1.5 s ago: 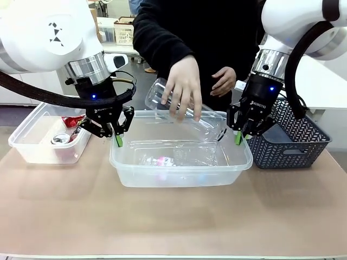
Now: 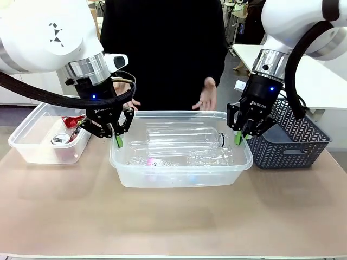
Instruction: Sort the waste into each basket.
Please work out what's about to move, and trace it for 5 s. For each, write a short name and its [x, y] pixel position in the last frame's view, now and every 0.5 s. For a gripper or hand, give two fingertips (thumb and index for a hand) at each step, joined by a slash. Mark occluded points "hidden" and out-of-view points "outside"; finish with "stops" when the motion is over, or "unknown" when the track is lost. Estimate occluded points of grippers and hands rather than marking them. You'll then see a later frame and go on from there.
clear plastic bin: [181, 148] [176, 130] [177, 127] [176, 127] [176, 128] [177, 126] [177, 126] [175, 126] [175, 126] [175, 123] [170, 100]
large clear plastic bottle: [185, 140] [180, 123] [179, 120] [178, 120] [178, 121] [180, 119] [180, 119] [178, 119] [178, 120] [178, 117] [176, 97]
clear bottle with pink label: [157, 165] [156, 144] [157, 141] [157, 140] [157, 141] [158, 139] [158, 139] [156, 139] [156, 139] [156, 136] [150, 108]
clear bottle with blue cap: [206, 162] [196, 143] [195, 139] [194, 138] [194, 139] [195, 137] [195, 137] [194, 137] [194, 138] [193, 135] [180, 113]
hand on the left: [140, 104]/[137, 110] [136, 99]/[145, 116] [136, 101]/[146, 121] [136, 102]/[147, 122] [136, 102]/[147, 123] [138, 101]/[148, 122] [139, 101]/[148, 122] [138, 101]/[147, 122] [138, 101]/[146, 122] [138, 98]/[146, 119] [130, 73]/[133, 92]
hand on the right: [192, 108]/[201, 115] [207, 96]/[202, 113] [210, 97]/[203, 115] [210, 97]/[203, 116] [209, 98]/[203, 117] [210, 98]/[204, 116] [210, 99]/[204, 116] [209, 99]/[203, 116] [209, 99]/[203, 117] [208, 97]/[203, 113] [214, 79]/[206, 109]
robot's left gripper: [121, 145]/[120, 146] [126, 129]/[125, 129] [129, 127]/[128, 128] [129, 128]/[127, 128] [137, 124]/[118, 129] [138, 115]/[114, 122] [134, 93]/[108, 105] [135, 94]/[109, 106] [135, 93]/[109, 105] [100, 29]/[87, 63] [19, 23]/[32, 69]
robot's right gripper: [238, 146]/[236, 145] [226, 124]/[223, 123] [221, 122]/[219, 121] [220, 121]/[218, 120] [224, 121]/[215, 117] [231, 107]/[215, 100] [246, 100]/[226, 86] [246, 101]/[226, 87] [246, 100]/[226, 86] [282, 72]/[281, 38] [345, 83]/outside

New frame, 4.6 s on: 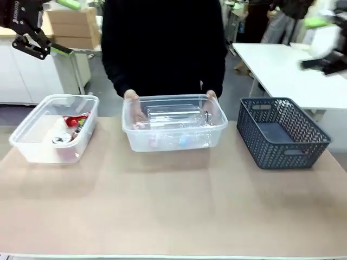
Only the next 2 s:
clear plastic bin: [175, 122] [168, 95] [154, 100] [137, 114] [120, 127]
large clear plastic bottle: [178, 116] [175, 92] [163, 98] [149, 112] [134, 126]
clear bottle with pink label: [156, 135] [149, 102] [138, 103] [126, 112] [115, 122]
clear bottle with blue cap: [192, 134] [177, 108] [156, 113] [134, 125] [113, 138]
hand on the left: [138, 97]/[146, 118] [128, 67]/[129, 86] [126, 69]/[125, 85] [126, 79]/[124, 92] [126, 89]/[123, 99]
hand on the right: [208, 96]/[203, 113] [215, 75]/[206, 108] [214, 82]/[208, 110] [210, 97]/[208, 114] [207, 111]/[209, 118]
robot's left gripper: [73, 9]/[69, 52] [19, 24]/[32, 69] [22, 9]/[35, 58] stops
robot's right gripper: [302, 67]/[312, 27] [344, 85]/outside [339, 82]/outside stops

